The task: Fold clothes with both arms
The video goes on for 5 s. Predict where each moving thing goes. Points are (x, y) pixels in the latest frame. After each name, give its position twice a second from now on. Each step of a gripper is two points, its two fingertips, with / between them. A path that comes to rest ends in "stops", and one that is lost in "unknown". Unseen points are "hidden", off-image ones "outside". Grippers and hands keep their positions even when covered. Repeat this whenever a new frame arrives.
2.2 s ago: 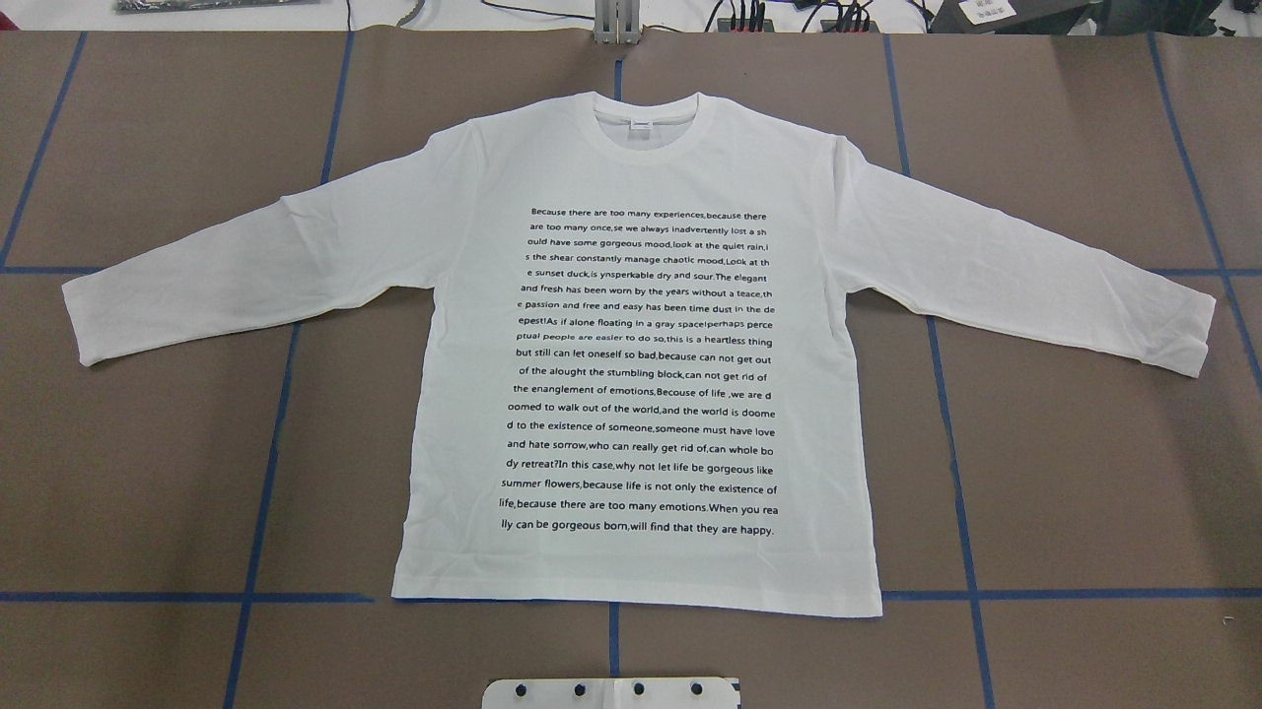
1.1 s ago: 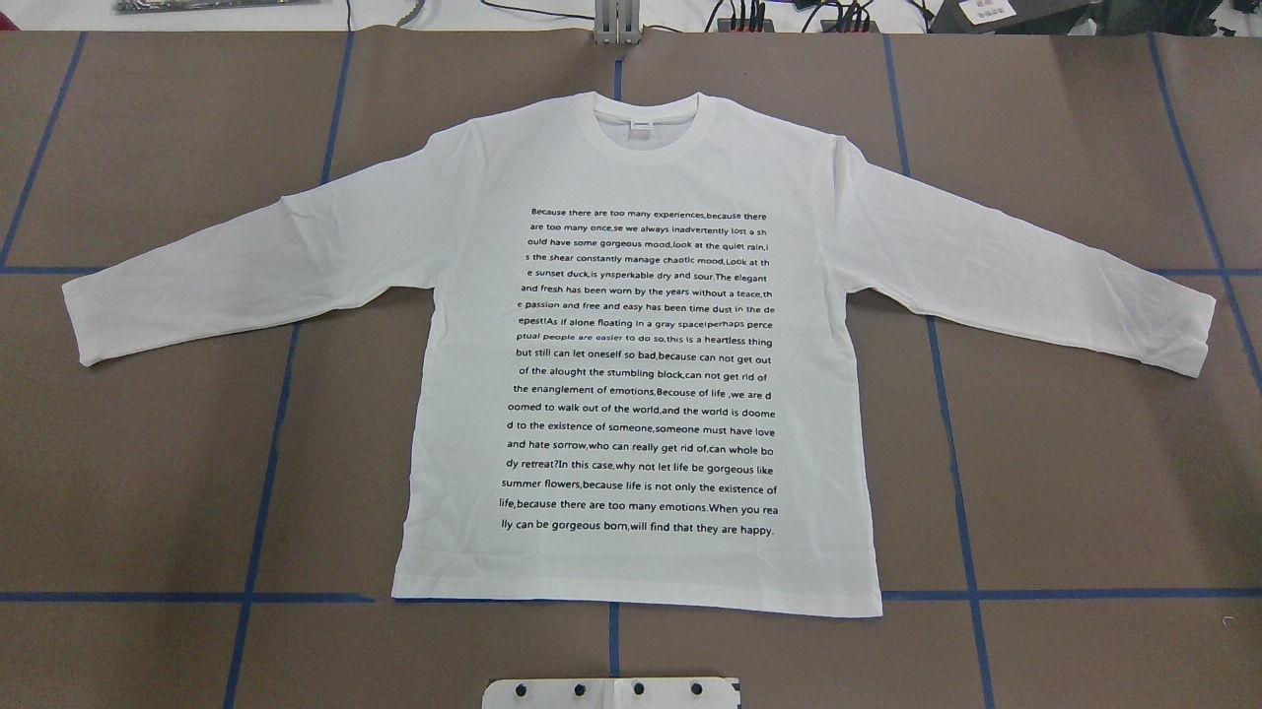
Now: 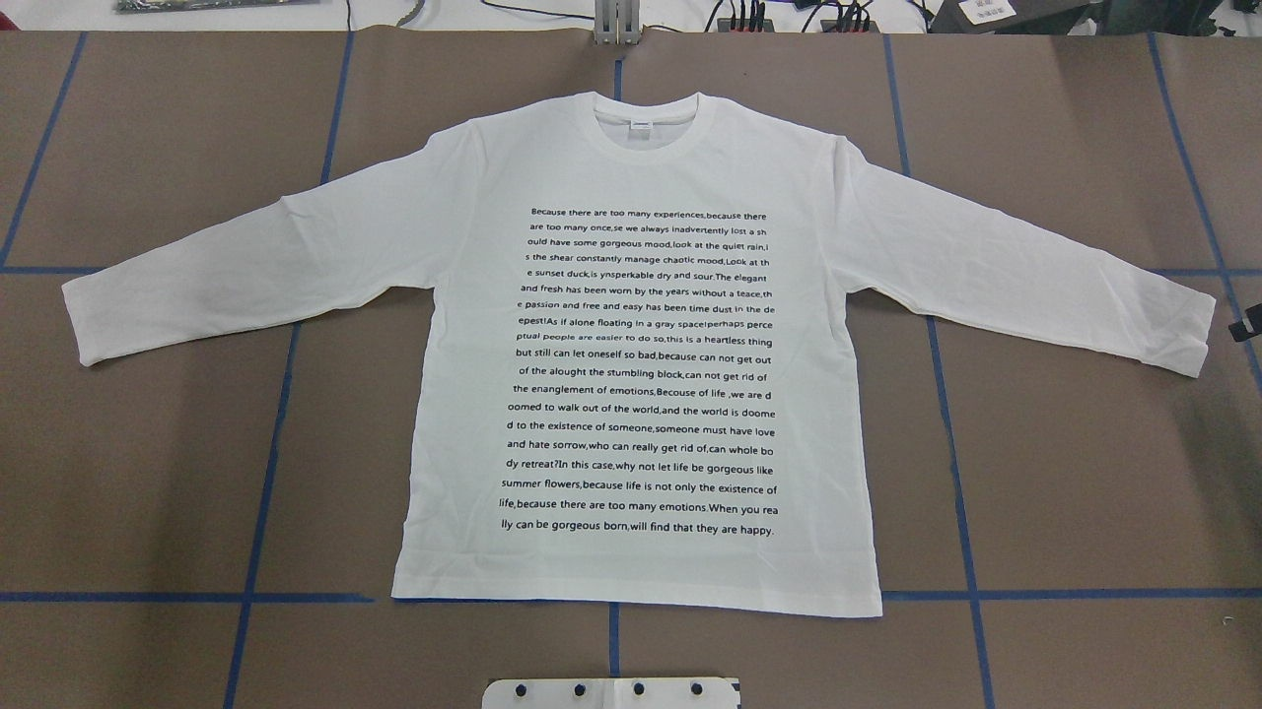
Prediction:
white long-sleeve printed shirt: (641, 339) (641, 339) (641, 339) (641, 339) (641, 339) (641, 339) (640, 338) (636, 336) (622, 335) (601, 341) (593, 343)
robot's right gripper: (1235, 334)/outside (1191, 327)/(1254, 314) (1185, 340)/(1248, 328) (1177, 342)/(1234, 331) (1174, 346)/(1223, 335) (1178, 339)/(1198, 335) (1162, 317)/(1165, 316) (1123, 250)/(1126, 249) (966, 134)/(969, 135) (753, 109)/(757, 111) (627, 167)/(631, 168)

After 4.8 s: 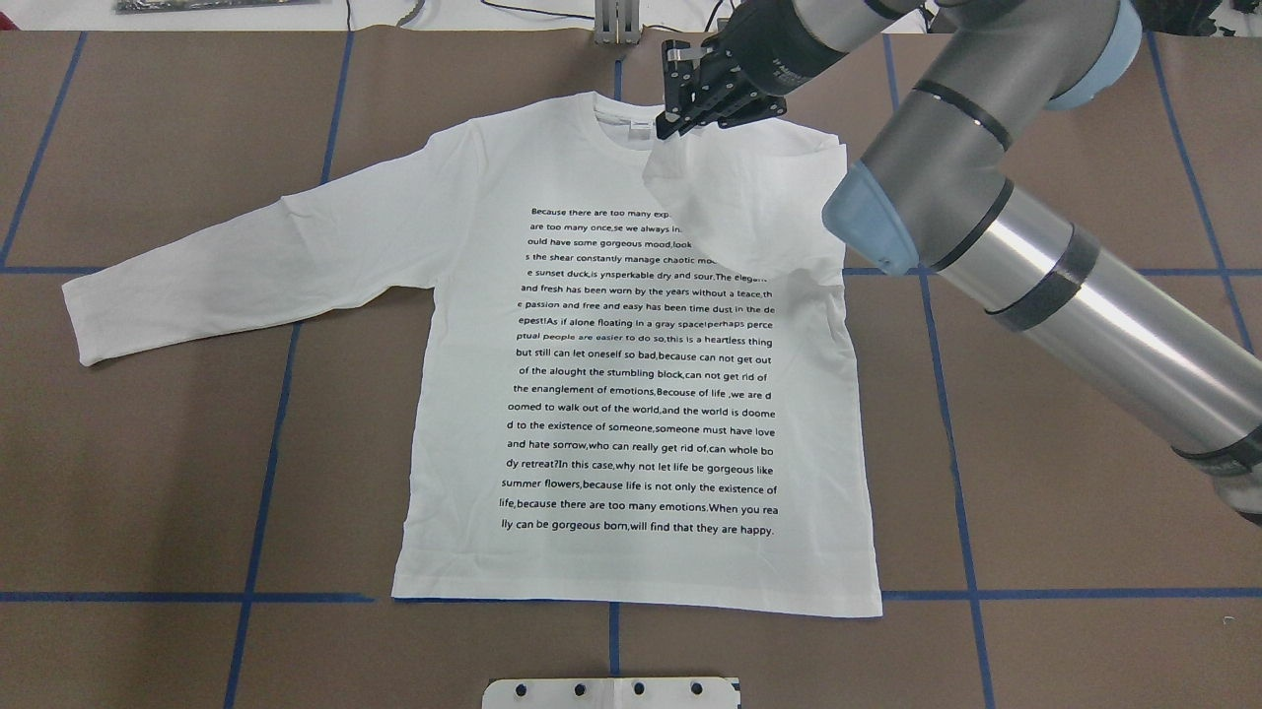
robot's left gripper: outside outside outside outside outside outside outside/(45, 278) (13, 297)/(83, 290) (50, 303)/(112, 298) (69, 305)/(108, 302) (72, 307)/(99, 305)
robot's right gripper: (664, 132)/(668, 133) (608, 202)/(611, 202) (550, 255)/(554, 255) (507, 251)/(518, 251) (467, 238)/(528, 241) (486, 240)/(560, 246) (575, 209)/(650, 212) (734, 199)/(810, 200) (779, 202)/(856, 201) stops

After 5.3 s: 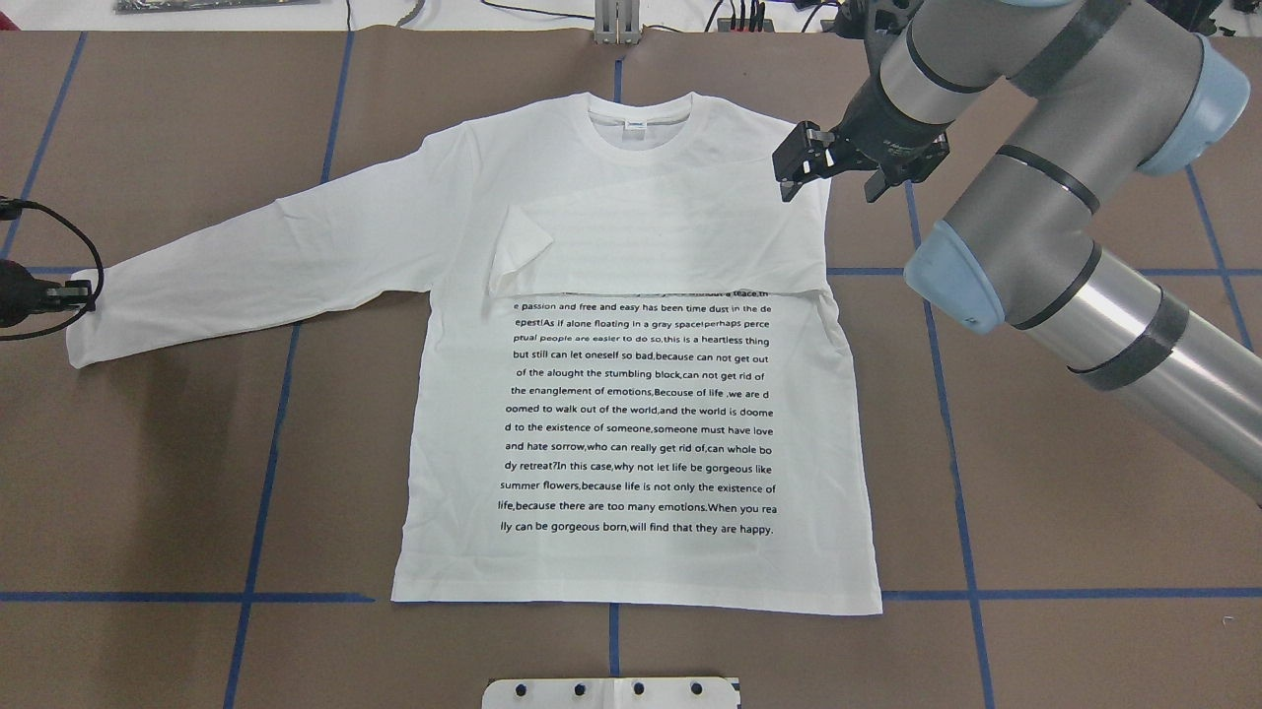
white long-sleeve printed shirt: (588, 345) (594, 345) (604, 346) (623, 351) (629, 354) (635, 358) stops
robot's left gripper: (81, 304)/(96, 303) (117, 285)/(118, 285) (240, 203)/(242, 203) (418, 105)/(419, 105) (589, 80)/(592, 79) (674, 178)/(676, 177) (737, 272)/(739, 271) (774, 357)/(806, 342) (723, 365)/(797, 333) (564, 362)/(644, 343) (427, 362)/(507, 355)
robot's right gripper: (786, 195)/(863, 196) (807, 196)/(883, 196) (899, 221)/(973, 217) (1039, 261)/(1113, 249) (1101, 274)/(1174, 260) (1105, 276)/(1178, 263) (1102, 277)/(1175, 264) (1091, 278)/(1162, 267) (1073, 278)/(1143, 269) (959, 319)/(1027, 319) (886, 419)/(957, 423)

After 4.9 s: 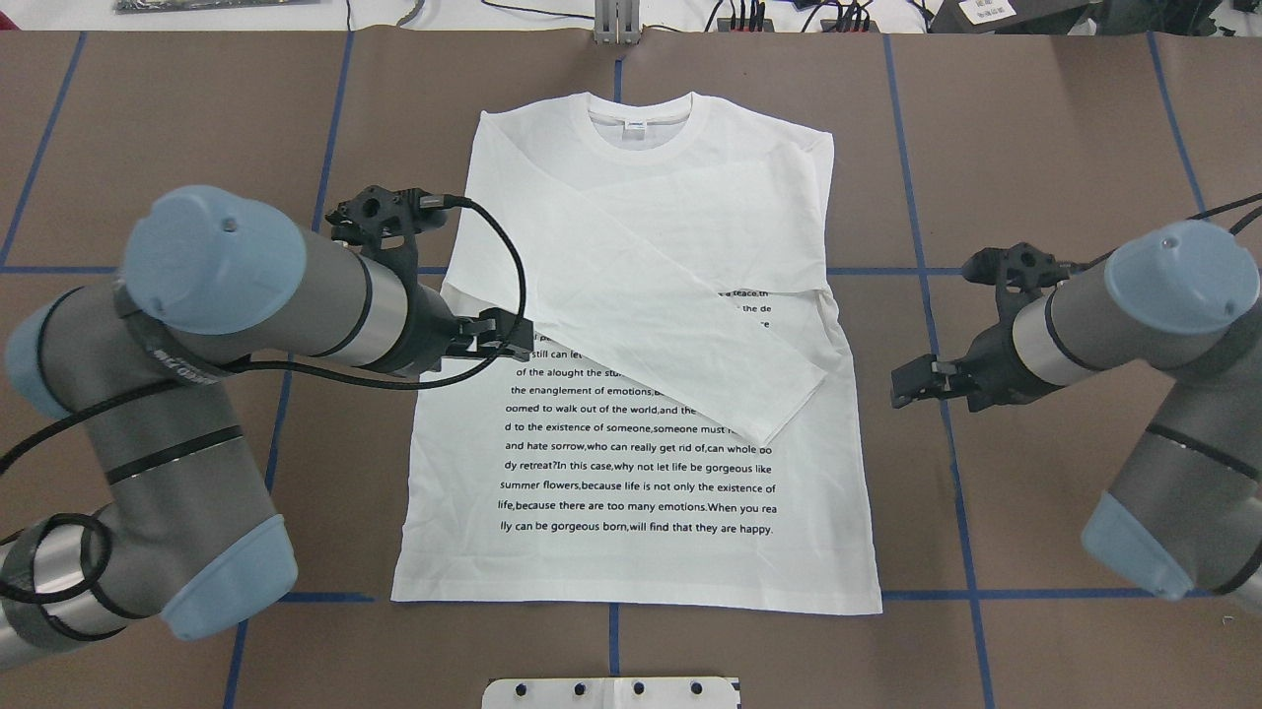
robot's left gripper: (449, 360)/(529, 351) (389, 368)/(470, 363) (382, 370)/(463, 365) (383, 372)/(463, 366) (385, 370)/(466, 365) (386, 372)/(467, 367) (381, 383)/(461, 377) (370, 506)/(448, 496) (371, 584)/(442, 578) (381, 593)/(444, 587) (379, 593)/(437, 587)
robot's right gripper: (896, 397)/(966, 400) (837, 518)/(911, 522) (833, 573)/(904, 574) (834, 583)/(898, 583) (839, 589)/(890, 589) (850, 591)/(867, 591) (851, 581)/(854, 581) (850, 563)/(853, 563) stops

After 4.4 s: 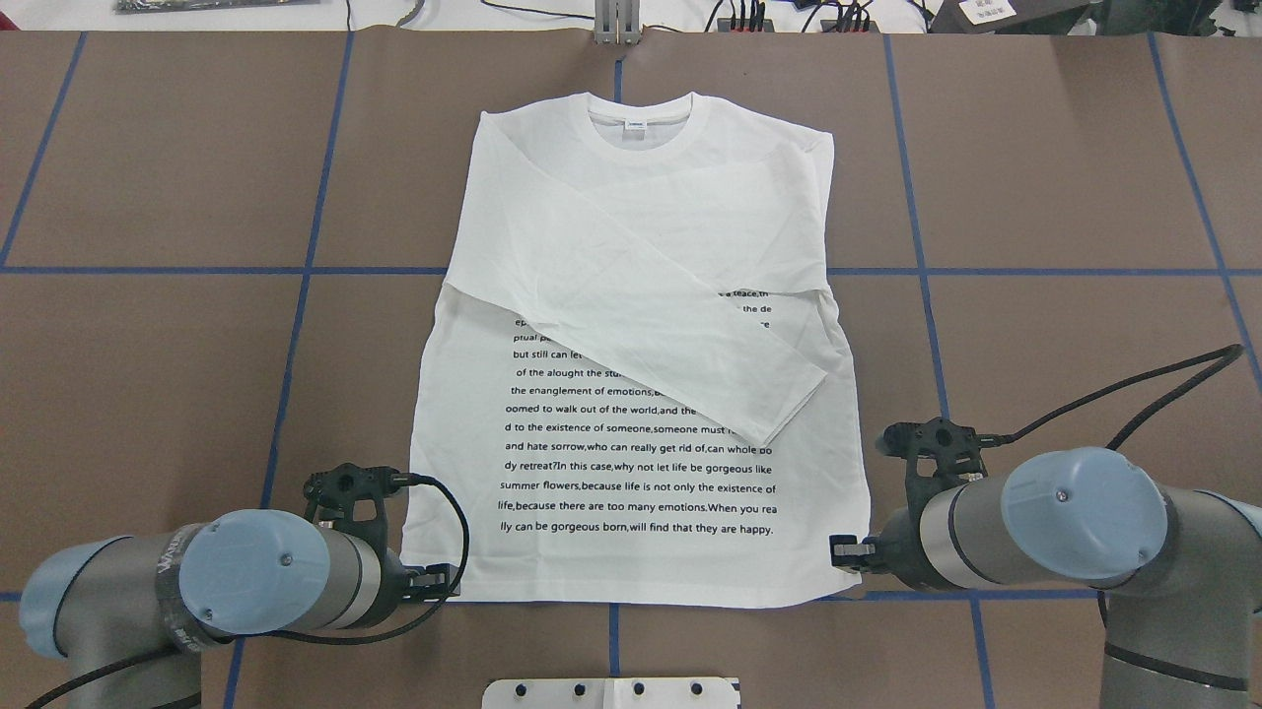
white long-sleeve printed shirt: (639, 358) (639, 358) (639, 357) (639, 356) (640, 326) (642, 296) (644, 267) (650, 244) (646, 234) (645, 225) (642, 220)
robot's left gripper: (380, 593)/(444, 587) (380, 592)/(440, 586) (380, 593)/(433, 588) (420, 591)/(425, 590) (449, 567)/(453, 567) (421, 450)/(424, 449) (421, 317)/(424, 317) (432, 226)/(435, 225) (458, 156)/(461, 155) (466, 125)/(469, 124) (458, 119)/(460, 118)
robot's right gripper: (850, 561)/(853, 562) (853, 557)/(857, 557) (856, 555)/(859, 555) (859, 555)/(862, 555) (864, 534)/(867, 535) (882, 450)/(884, 451) (888, 334)/(890, 335) (905, 223)/(908, 224) (870, 159)/(872, 161) (861, 126)/(863, 127) (843, 103)/(845, 104)

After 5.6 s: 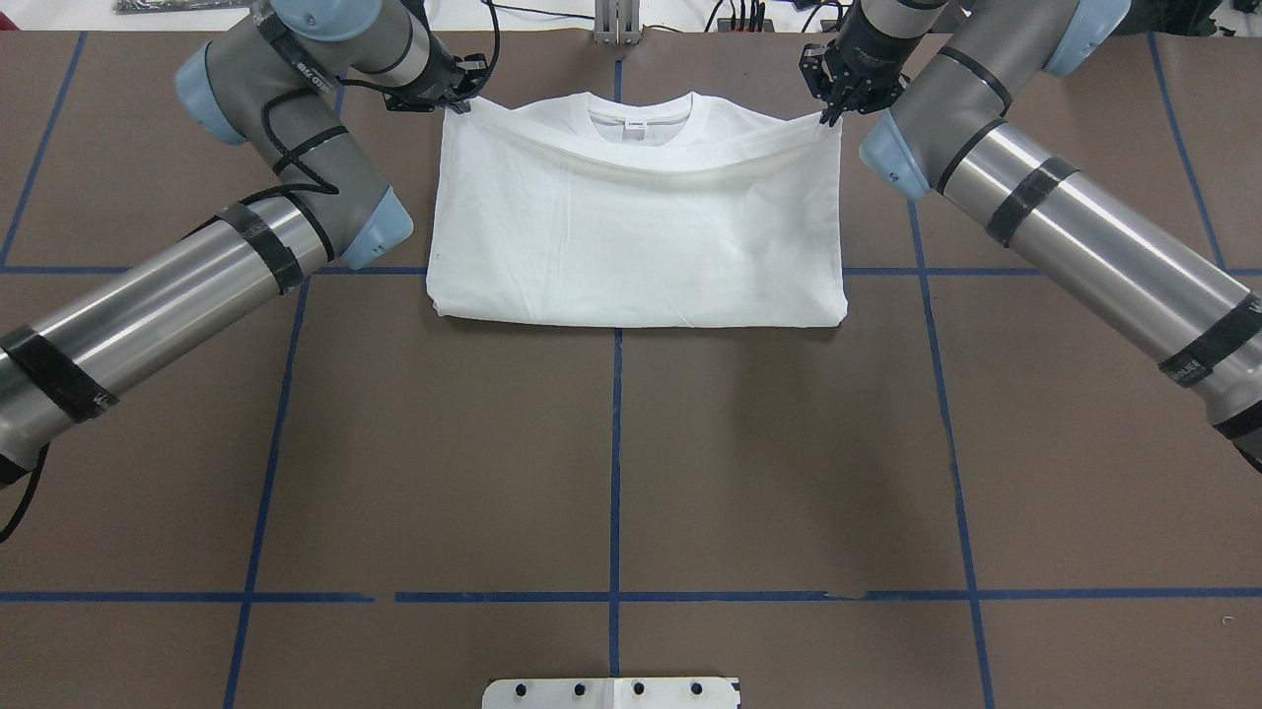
white long-sleeve printed shirt: (637, 217) (637, 217) (637, 219) (637, 219) (637, 219) (637, 219) (636, 219) (635, 219) (684, 269) (761, 346) (822, 408)
robot's left gripper: (463, 107)/(465, 106) (464, 107)/(470, 105) (426, 110)/(488, 92) (410, 112)/(478, 93) (409, 113)/(478, 93) (407, 114)/(476, 94) (407, 113)/(476, 93) (406, 115)/(474, 95) (400, 117)/(469, 97) (388, 135)/(459, 115) (400, 162)/(475, 141)
robot's right gripper: (825, 120)/(827, 121) (813, 125)/(832, 131) (800, 149)/(861, 163) (808, 280)/(875, 291) (807, 332)/(870, 339) (811, 314)/(865, 320) (805, 315)/(856, 321) (817, 317)/(823, 317) (827, 319)/(830, 319) (913, 439)/(916, 439) (961, 677)/(965, 677)

